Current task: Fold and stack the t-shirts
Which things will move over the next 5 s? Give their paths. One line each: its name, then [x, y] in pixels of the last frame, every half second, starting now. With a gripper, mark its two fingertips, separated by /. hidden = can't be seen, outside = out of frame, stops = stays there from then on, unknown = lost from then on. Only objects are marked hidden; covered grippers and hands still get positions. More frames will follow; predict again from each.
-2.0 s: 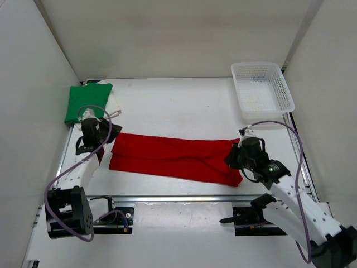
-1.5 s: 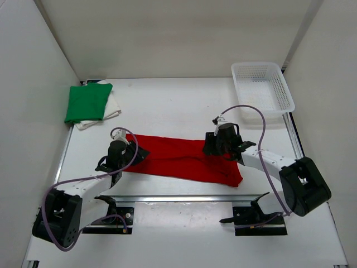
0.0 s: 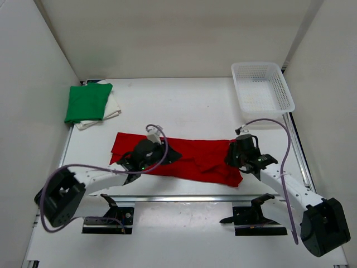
robot's left gripper: [177, 155]/[181, 154] [190, 168]/[197, 168] [197, 168]/[201, 168] [197, 168]/[200, 167] [196, 171]/[200, 171] [201, 171]/[203, 170] [199, 171]/[199, 171] [192, 171]/[192, 171] [182, 171]/[188, 169] [150, 145]/[154, 141] [138, 152]/[140, 148]
robot's right gripper: [224, 160]/[225, 160] [214, 176]/[214, 176] [223, 154]/[224, 154] [223, 153]/[224, 153] [220, 155]/[221, 155] [218, 157]/[219, 157] [217, 158]/[218, 158] [225, 154]/[226, 154] [233, 147]/[238, 149] [238, 147]/[238, 147] [242, 143]/[245, 145]

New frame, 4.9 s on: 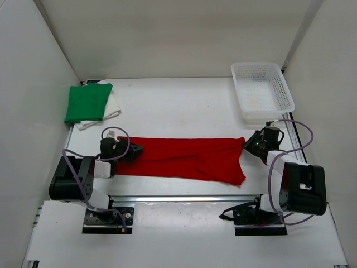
red t-shirt: [182, 159] [182, 159] [177, 147] [167, 125] [168, 125] [175, 128] [186, 131] [191, 132] [190, 137] [189, 134] [189, 126]
robot's left gripper: [141, 151]/[143, 147] [140, 136]/[145, 133] [147, 150]/[155, 148] [145, 159]/[153, 157] [139, 158]/[147, 155] [139, 158]/[143, 157] [154, 172]/[159, 172] [168, 174]/[178, 174] [175, 181]/[175, 181] [170, 171]/[170, 171] [170, 130]/[170, 130]
robot's right gripper: [243, 144]/[244, 145] [225, 136]/[225, 136] [201, 129]/[201, 129] [174, 94]/[181, 93] [164, 157]/[172, 155] [157, 152]/[157, 152] [204, 157]/[211, 157] [215, 173]/[218, 174] [212, 181]/[212, 181] [209, 173]/[209, 173] [213, 127]/[213, 127]

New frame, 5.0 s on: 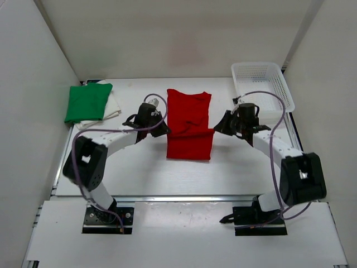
red t-shirt: [189, 126] [188, 125] [188, 124] [187, 124] [186, 125] [185, 128] [184, 140] [182, 150] [183, 130] [185, 122] [185, 124]
robot's left gripper: [170, 131]/[170, 131] [163, 120]/[170, 118] [173, 139]/[175, 138] [170, 147]/[172, 147] [165, 145]/[170, 143] [160, 153]/[166, 151] [165, 157]/[165, 157] [160, 173]/[160, 173] [162, 111]/[162, 111] [155, 108]/[159, 106] [171, 135]/[173, 134]
robot's right gripper: [214, 129]/[214, 129] [207, 119]/[210, 120] [185, 127]/[185, 127] [181, 125]/[181, 125] [198, 125]/[198, 125] [203, 156]/[207, 157] [203, 160]/[203, 160] [205, 177]/[205, 177] [206, 111]/[206, 111] [202, 106]/[206, 107] [196, 135]/[196, 135]

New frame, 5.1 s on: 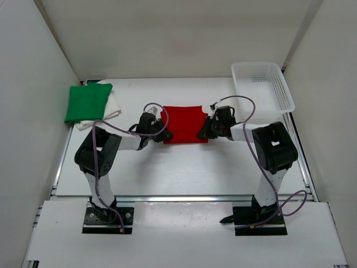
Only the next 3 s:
red t-shirt: [185, 125] [181, 134] [181, 134] [180, 135] [181, 135] [181, 126] [175, 108]
robot's left gripper: [171, 136]/[173, 135] [171, 135]/[173, 133] [157, 129]/[159, 127] [147, 126]/[157, 118] [149, 143]/[162, 136] [172, 135]/[172, 135] [147, 84]/[147, 84]
robot's right gripper: [197, 136]/[197, 136] [198, 124]/[198, 124] [191, 119]/[191, 119] [190, 116]/[192, 116] [194, 131]/[202, 132] [201, 141]/[208, 142] [203, 146]/[210, 147]

